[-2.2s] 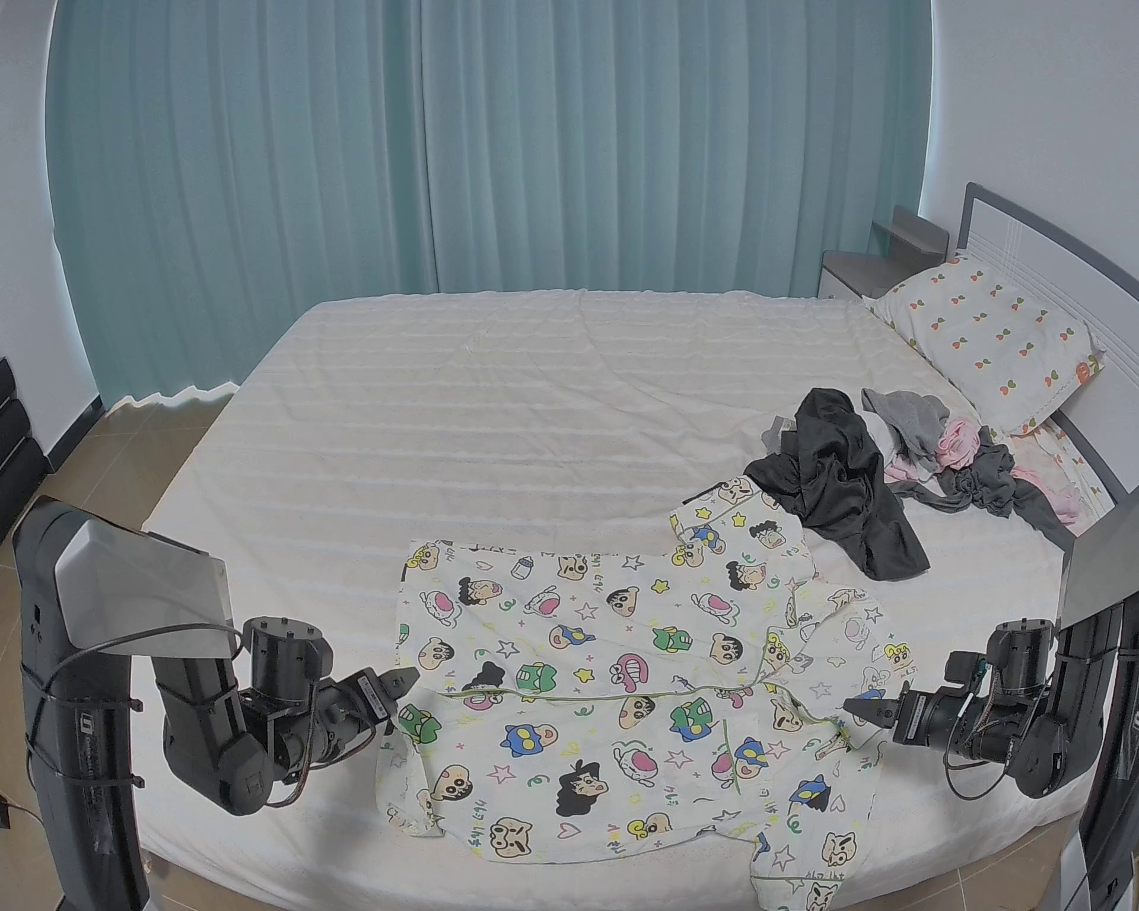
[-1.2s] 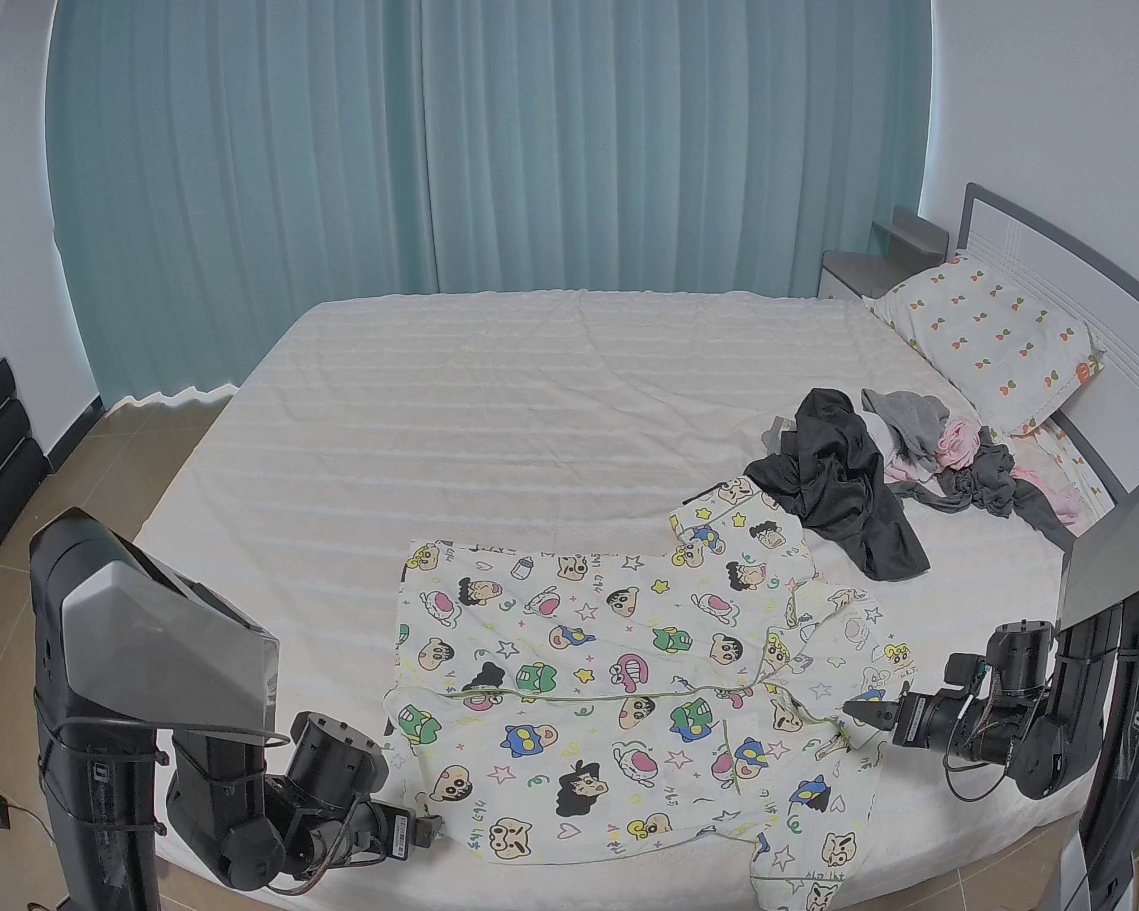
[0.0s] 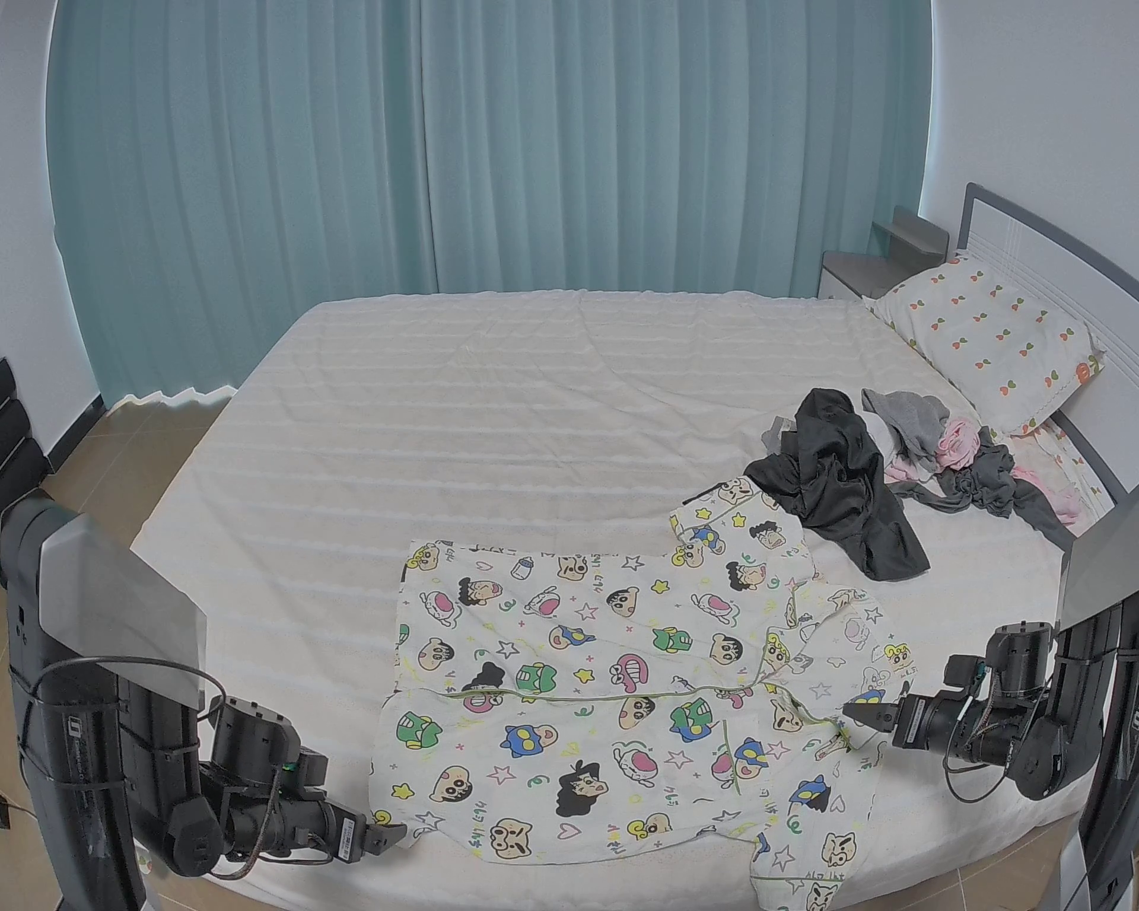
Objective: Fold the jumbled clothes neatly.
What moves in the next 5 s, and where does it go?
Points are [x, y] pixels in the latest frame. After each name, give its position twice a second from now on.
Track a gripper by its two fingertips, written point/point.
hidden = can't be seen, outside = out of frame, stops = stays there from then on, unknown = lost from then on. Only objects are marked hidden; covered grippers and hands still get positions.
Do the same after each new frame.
white cartoon-print pajama shirt: [644, 687] [644, 687] [644, 687] [643, 687] [643, 687] [643, 687] [641, 673] [639, 649] [636, 625] stops
robot's left gripper: [329, 798]/[404, 832] [356, 811]/[429, 852] [380, 827]/[393, 834] [365, 829]/[369, 832] [341, 817]/[344, 820] [349, 811]/[353, 812] [380, 796]/[383, 795] [383, 787]/[386, 786] stops
robot's right gripper: [847, 707]/[898, 714] [848, 706]/[898, 713] [847, 707]/[898, 714] [847, 707]/[898, 714] [847, 708]/[898, 715] [846, 711]/[897, 718] [833, 734]/[884, 737] [818, 758]/[871, 758] [801, 742]/[855, 743] [819, 749]/[825, 749] [851, 754]/[853, 755]

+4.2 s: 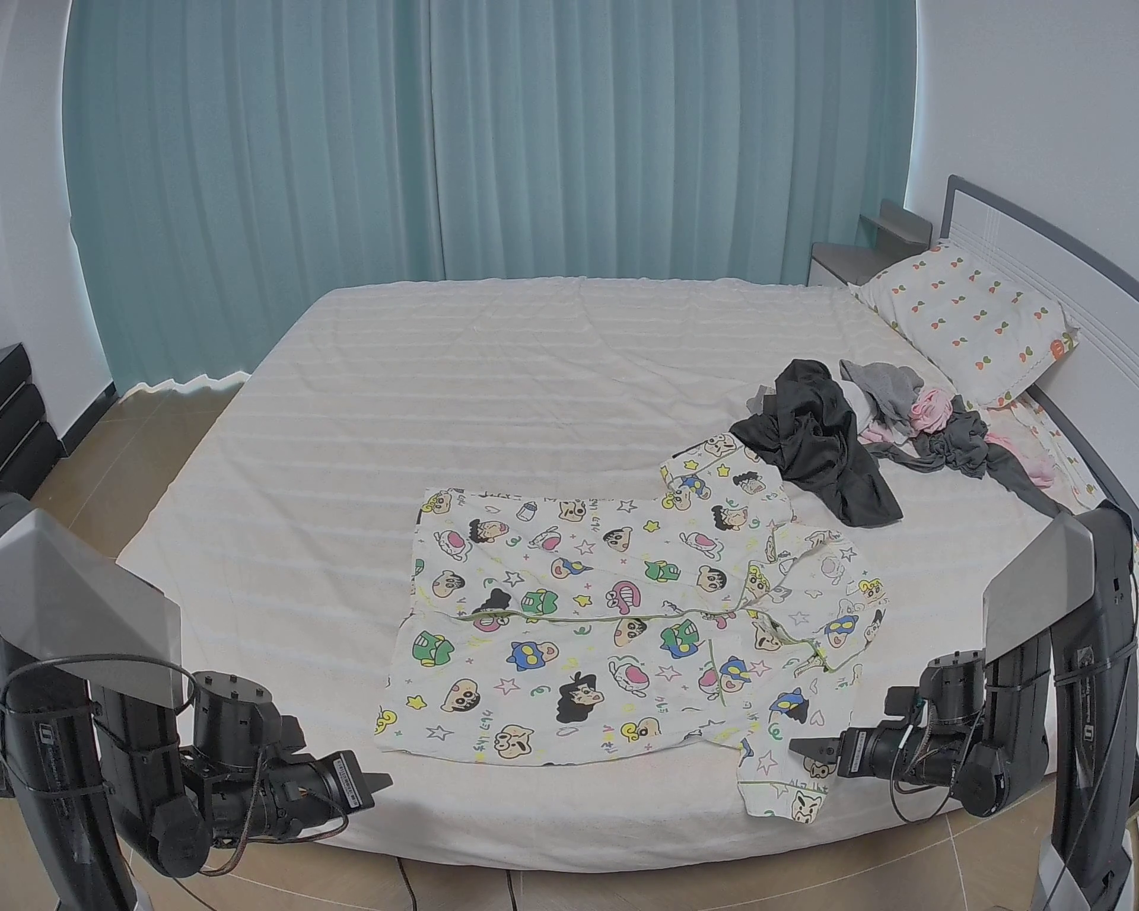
robot's left gripper: [385, 781]/[388, 780] [384, 783]/[387, 782] [384, 786]/[387, 784] [387, 788]/[390, 787] [388, 788]/[391, 787] [386, 787]/[390, 786] [386, 787]/[390, 786] [388, 789]/[392, 788] [390, 789]/[393, 787] [385, 777]/[393, 774] [359, 771]/[422, 741]
robot's right gripper: [794, 743]/[847, 743] [831, 753]/[833, 753] [856, 763]/[859, 763] [832, 786]/[868, 782] [789, 797]/[844, 785] [792, 786]/[836, 776] [828, 798]/[831, 798] [841, 802]/[844, 801] [818, 800]/[876, 782] [820, 776]/[877, 761] [818, 775]/[876, 761]

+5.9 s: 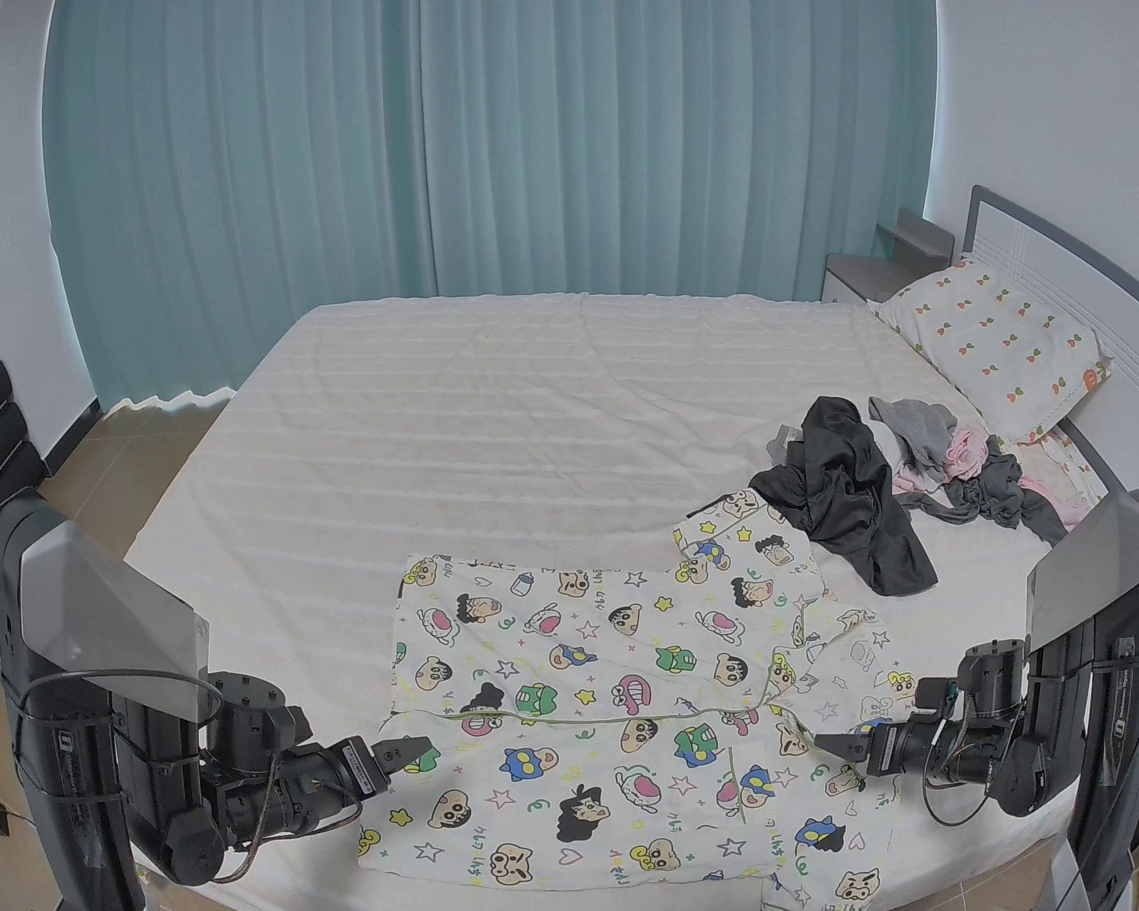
white cartoon-print pajama shirt: [646, 706] [648, 717] [648, 717] [650, 738] [650, 738] [650, 738] [650, 737] [650, 737] [648, 717] [645, 665] [642, 629]
robot's right gripper: [819, 735]/[874, 733] [824, 681]/[875, 690] [826, 625]/[875, 642] [808, 566]/[857, 587] [783, 555]/[832, 577] [799, 561]/[801, 562] [808, 552]/[811, 553] [809, 550]/[858, 576] [858, 616]/[909, 645] [869, 699]/[916, 721] [853, 732]/[901, 749]

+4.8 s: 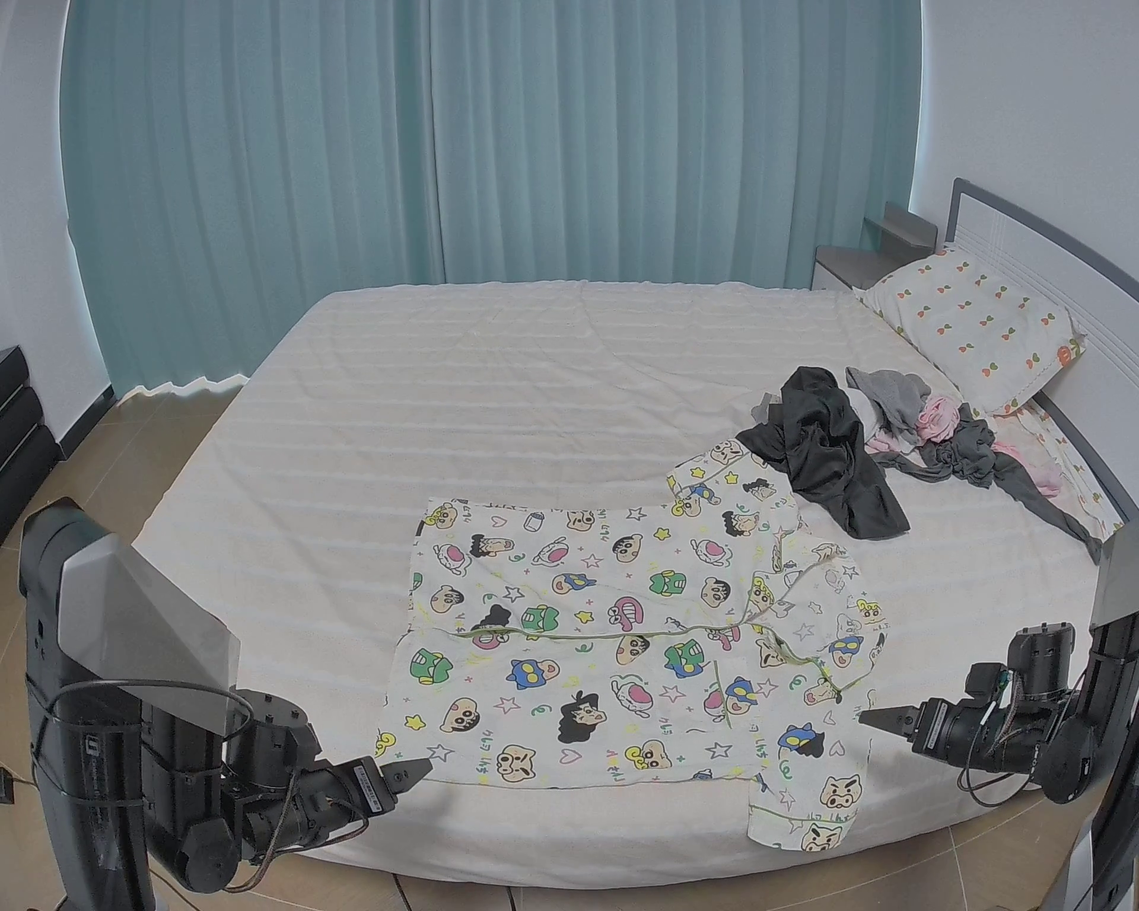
white cartoon-print pajama shirt: [643, 632] [641, 624] [641, 624] [641, 624] [640, 624] [639, 624] [639, 624] [638, 625] [636, 632] [633, 641] [633, 654]
robot's left gripper: [352, 787]/[423, 769] [374, 750]/[445, 739] [389, 749]/[453, 744] [414, 746]/[418, 746] [406, 741]/[410, 741] [405, 743]/[408, 742] [405, 744]/[409, 743] [404, 752]/[408, 751] [395, 760]/[399, 760] [386, 778]/[390, 778] [384, 799]/[388, 799]
robot's right gripper: [862, 719]/[909, 738] [850, 738]/[898, 754] [850, 737]/[899, 754] [846, 760]/[899, 763] [816, 799]/[874, 785] [790, 804]/[848, 785] [808, 794]/[833, 786] [827, 807]/[830, 806] [836, 805]/[839, 804] [845, 833]/[848, 832] [852, 853]/[855, 852]

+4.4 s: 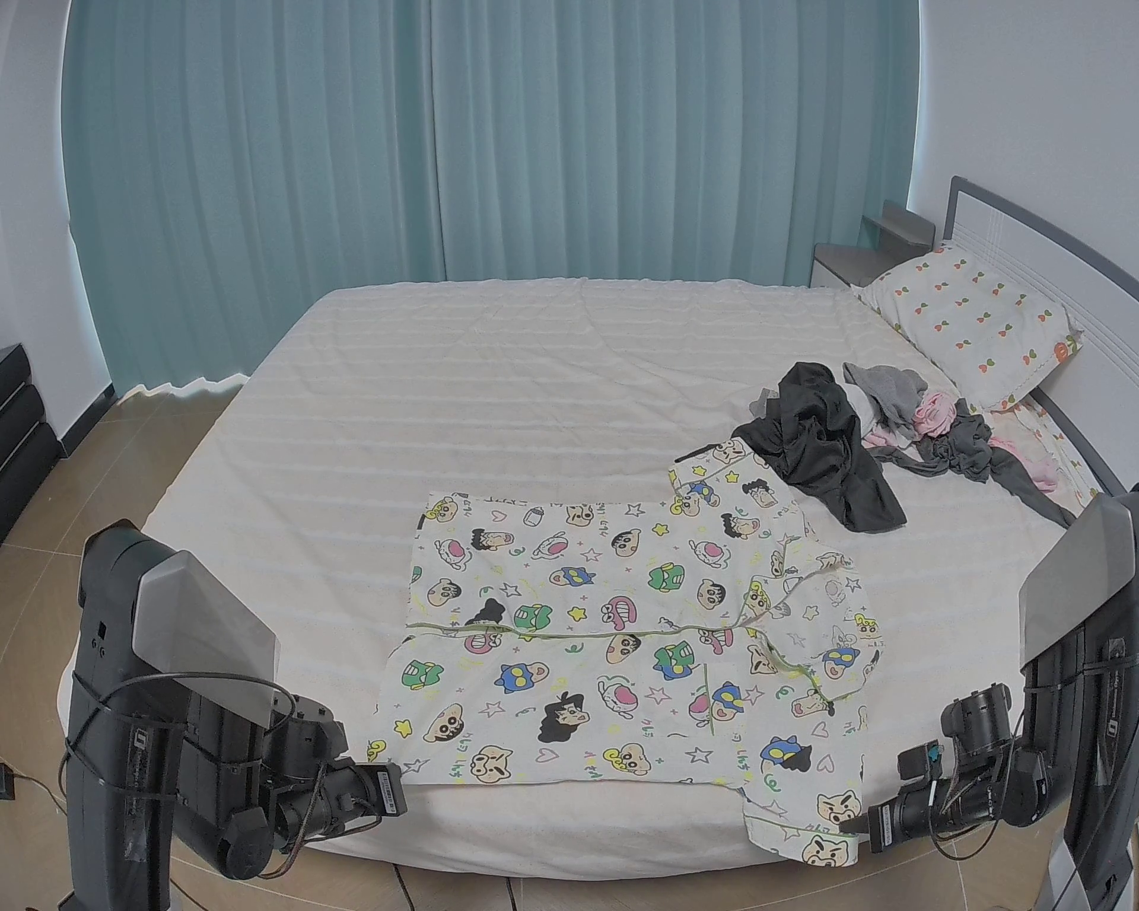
white cartoon-print pajama shirt: [634, 639] [633, 651] [632, 664] [632, 660] [636, 648] [639, 636] [640, 624] [641, 616] stops
robot's left gripper: [388, 773]/[392, 773] [383, 795]/[387, 795] [383, 814]/[387, 814] [388, 785]/[392, 785] [404, 722]/[408, 722] [420, 680]/[424, 680] [425, 651]/[429, 650] [430, 641]/[434, 639] [434, 631]/[437, 629] [432, 627]/[436, 624] [378, 639]/[435, 594]
robot's right gripper: [843, 830]/[846, 828] [851, 850]/[854, 849] [859, 873]/[862, 871] [859, 819]/[861, 817] [864, 741]/[866, 740] [871, 666]/[873, 666] [868, 630]/[870, 631] [861, 611]/[863, 612] [858, 590]/[860, 591] stops

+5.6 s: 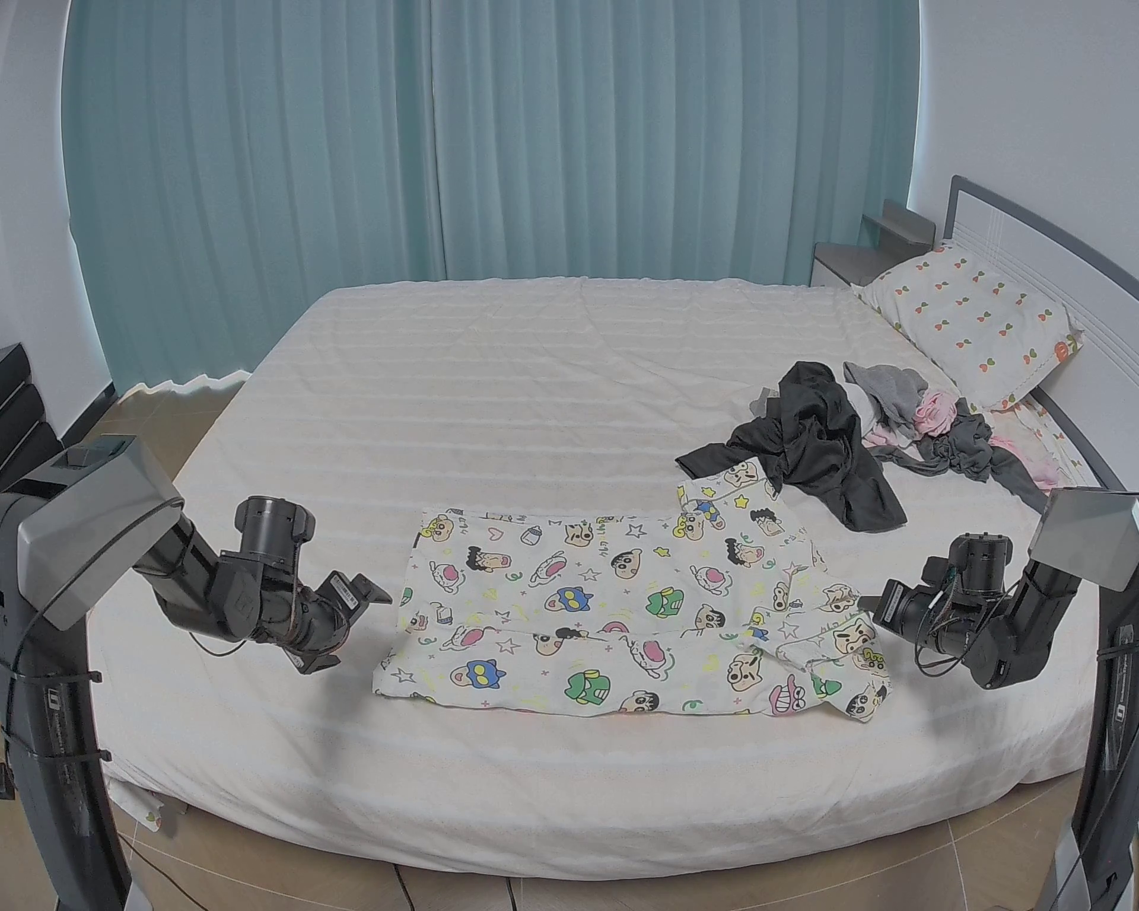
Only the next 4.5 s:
robot's left gripper: [335, 659]/[382, 602] [323, 668]/[367, 610] [320, 666]/[356, 604] [313, 670]/[347, 608] stops
robot's right gripper: [864, 601]/[866, 602] [838, 597]/[880, 622] [832, 585]/[867, 641] [812, 623]/[850, 678] [809, 633]/[847, 685] [822, 613]/[858, 666] [819, 613]/[855, 666] [836, 629]/[844, 641] [838, 639]/[840, 642] [844, 624]/[846, 626]

